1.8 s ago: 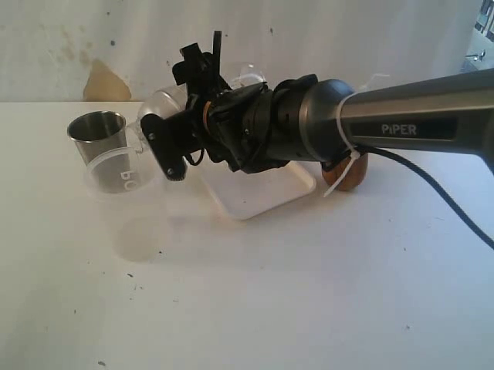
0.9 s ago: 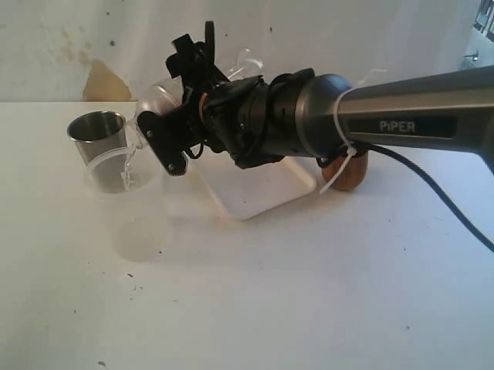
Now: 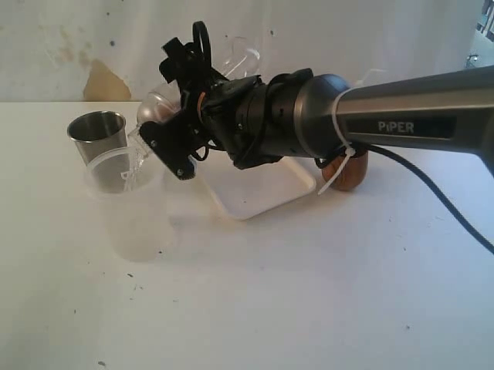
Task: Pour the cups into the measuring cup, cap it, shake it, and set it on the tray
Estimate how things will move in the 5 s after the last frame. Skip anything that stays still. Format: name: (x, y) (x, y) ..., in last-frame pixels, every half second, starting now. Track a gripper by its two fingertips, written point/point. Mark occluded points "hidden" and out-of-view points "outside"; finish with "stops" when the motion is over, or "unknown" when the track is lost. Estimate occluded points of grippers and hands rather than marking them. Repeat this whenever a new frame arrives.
clear plastic shaker cup with lid: (194, 99) (194, 97) (187, 95) (181, 89) (180, 86) (185, 87) (189, 88) (187, 85) (186, 83) stops
robot's right gripper: (213, 114)/(178, 67) (212, 115)/(175, 69) (187, 107)/(152, 53) (182, 111)/(166, 49) (201, 107)/(169, 53) (205, 104)/(167, 55) (206, 102)/(165, 56) (206, 102)/(164, 57) (206, 101)/(160, 60) stops

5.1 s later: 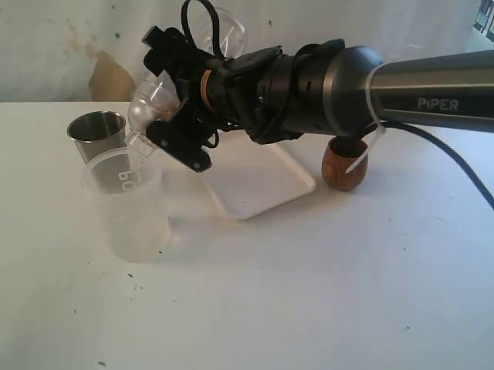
clear plastic shaker cup with lid: (184, 79) (183, 80) (178, 76) (176, 76) (175, 76) (175, 76) (176, 76) (174, 76) (171, 77) (158, 83) (185, 71)
robot's right gripper: (205, 99)/(158, 59) (204, 100)/(157, 59) (199, 95)/(149, 56) (197, 95)/(147, 57) (196, 95)/(146, 57) (196, 95)/(145, 58) (197, 95)/(146, 58) (196, 95)/(145, 58) (193, 97)/(143, 58) (176, 105)/(127, 61) (161, 107)/(180, 48)

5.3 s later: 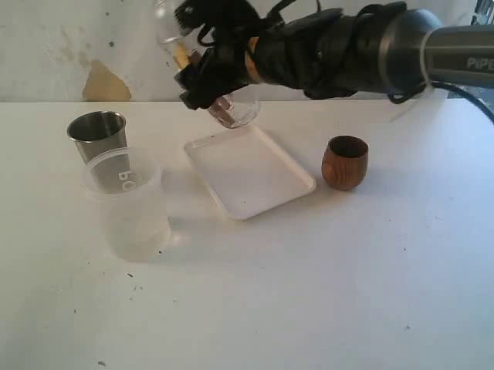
clear plastic shaker cup with lid: (206, 63) (218, 32) (243, 95) (247, 106) (249, 123) (250, 132) stops
robot's right gripper: (181, 78)/(224, 42) (195, 15)/(238, 11) (214, 104)/(251, 90) (221, 122)/(257, 102) (219, 117)/(259, 96) (218, 79)/(261, 59) outside outside outside stops

